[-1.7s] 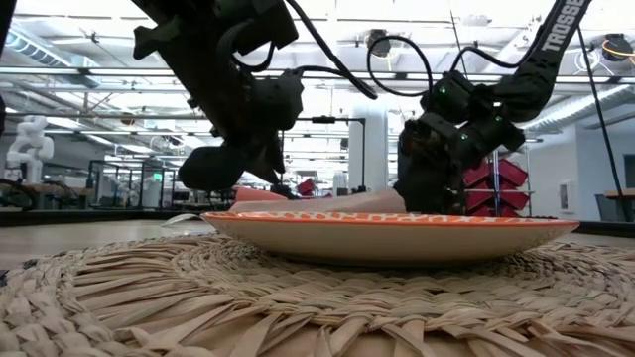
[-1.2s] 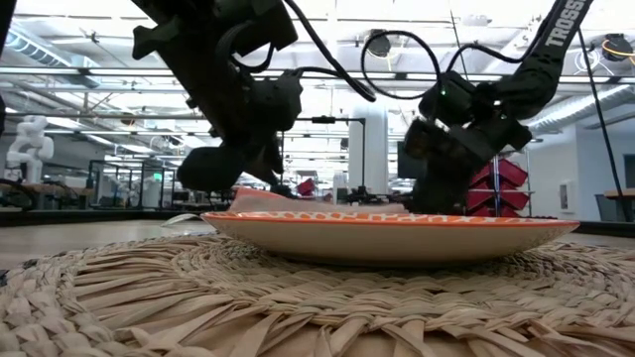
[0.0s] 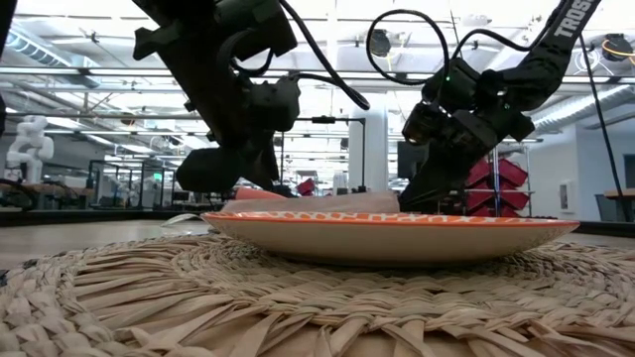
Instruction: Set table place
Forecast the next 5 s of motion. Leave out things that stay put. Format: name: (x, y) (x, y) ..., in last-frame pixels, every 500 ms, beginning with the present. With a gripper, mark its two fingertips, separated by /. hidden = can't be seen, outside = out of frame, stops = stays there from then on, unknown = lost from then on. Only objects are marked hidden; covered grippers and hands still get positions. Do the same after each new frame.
pink cloth napkin: (313, 209) (312, 210) (312, 211) (312, 211) (312, 211) (312, 211) (312, 211) (312, 211) (306, 209) (296, 200) (287, 182)
robot's left gripper: (276, 180)/(272, 188) (280, 178)/(276, 186) (282, 181)/(278, 188) (260, 194)/(256, 202) (251, 183)/(248, 187) (257, 184)/(253, 183) (250, 209)/(246, 199) (244, 225)/(240, 215) (241, 235)/(235, 227) (239, 211)/(239, 211) (239, 157)/(239, 157)
robot's right gripper: (400, 199)/(396, 205) (388, 186)/(384, 192) (398, 192)/(391, 197) (403, 207)/(397, 210) (389, 181)/(385, 186) (389, 183)/(391, 194) (386, 201)/(395, 220) (388, 203)/(397, 223) (349, 229)/(353, 238) (350, 204)/(350, 204) (335, 163)/(335, 163)

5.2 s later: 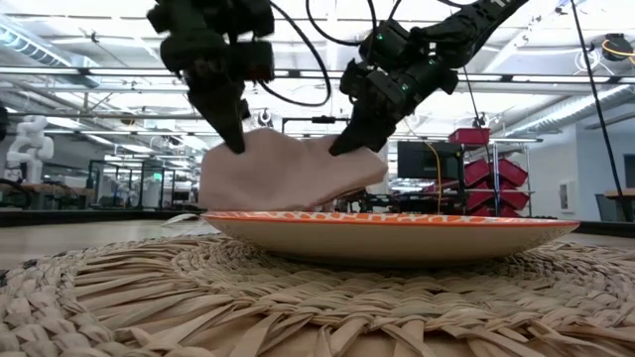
pink cloth napkin: (284, 174) (277, 162) (246, 156) (191, 158) (121, 167) (83, 182) (72, 194) (71, 200) (74, 206) (77, 208) (77, 227)
robot's left gripper: (237, 149)/(237, 149) (229, 151)/(229, 151) (210, 119)/(210, 119) (139, 105)/(139, 105) (46, 111)/(46, 111) outside outside outside outside outside outside
robot's right gripper: (330, 153)/(330, 153) (316, 128)/(316, 128) (281, 134)/(281, 134) (232, 155)/(232, 155) (193, 167)/(193, 167) (154, 176)/(154, 176) (141, 179)/(141, 179) (141, 177)/(141, 181) (147, 182)/(146, 185) (139, 170)/(139, 177) (142, 184)/(149, 197)

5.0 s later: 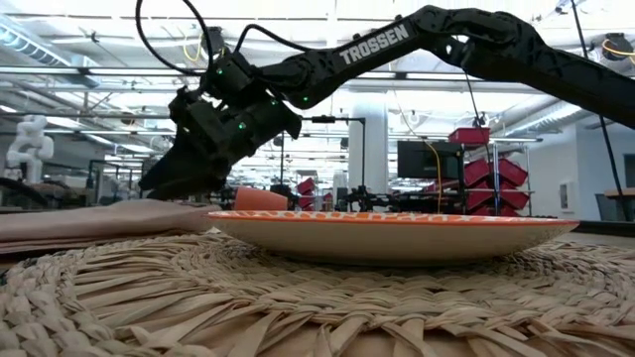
robot's left gripper: outside outside outside outside outside outside outside outside outside (24, 127)/(25, 130) (29, 167)/(33, 173)
robot's right gripper: (142, 184)/(149, 197) (136, 183)/(144, 198) (125, 199)/(128, 204) (156, 217)/(156, 218) (164, 219)/(164, 219) (181, 229)/(181, 229) (175, 238)/(175, 238) (166, 231)/(166, 231) (160, 172)/(160, 172) (286, 189)/(286, 189) (336, 191)/(339, 193)

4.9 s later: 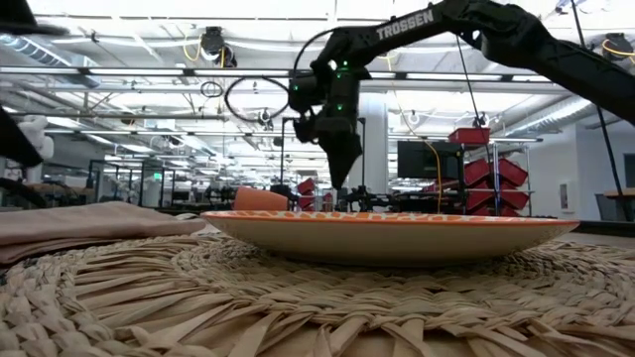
gold fork with green handle: hidden hidden hidden hidden hidden (307, 149) (236, 137) (168, 127) (130, 111) (122, 105) (124, 106)
robot's left gripper: (30, 156)/(34, 163) (42, 170)/(45, 175) (43, 166)/(45, 170) (46, 166)/(48, 167) (44, 169)/(45, 169) (25, 135)/(18, 130) (16, 79)/(6, 60) (13, 80)/(2, 59) outside (28, 63)/(29, 13) (100, 107)/(109, 62)
robot's right gripper: (335, 187)/(337, 188) (345, 197)/(349, 199) (352, 233)/(358, 235) (342, 232)/(345, 233) (347, 228)/(347, 228) (317, 156)/(317, 156) (257, 139)/(257, 139) (199, 165)/(199, 165) (173, 130)/(173, 130) (171, 125)/(171, 125) (173, 121)/(173, 121)

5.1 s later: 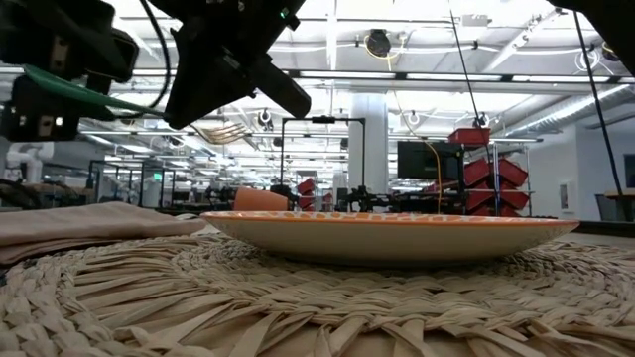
gold fork with green handle: (125, 107) (128, 115) (129, 113) (151, 122) (119, 155) (77, 150) (61, 161) (50, 186) (50, 200) (55, 211) (50, 220)
robot's left gripper: (106, 115)/(116, 72) (141, 128)/(147, 102) (155, 121)/(156, 114) (164, 127)/(164, 127) (139, 159)/(139, 159) (107, 152)/(107, 152) (75, 171)/(75, 171) (55, 197)/(55, 197) (63, 213)/(63, 213) (47, 235)/(58, 223) (11, 249)/(37, 227)
robot's right gripper: (174, 121)/(174, 121) (180, 127)/(180, 127) (183, 127)/(183, 127) (208, 135)/(204, 128) (240, 139)/(234, 129) (265, 127)/(259, 119) (271, 129)/(265, 122) (282, 140)/(273, 132) (295, 168)/(284, 158) stops

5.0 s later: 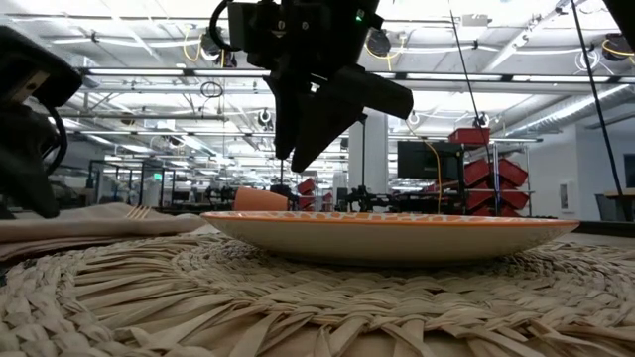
robot's left gripper: (11, 249)/(37, 227) (50, 178)/(68, 157) (8, 191)/(10, 181) outside outside outside outside (45, 55)/(45, 55) (94, 0)/(94, 0) outside outside
robot's right gripper: (297, 167)/(285, 157) (297, 168)/(284, 159) (244, 154)/(236, 149) (95, 152)/(97, 152) (75, 153)/(75, 153) (78, 158)/(78, 158) (79, 155)/(79, 155) (164, 103)/(164, 103) (358, 30)/(358, 30) outside outside

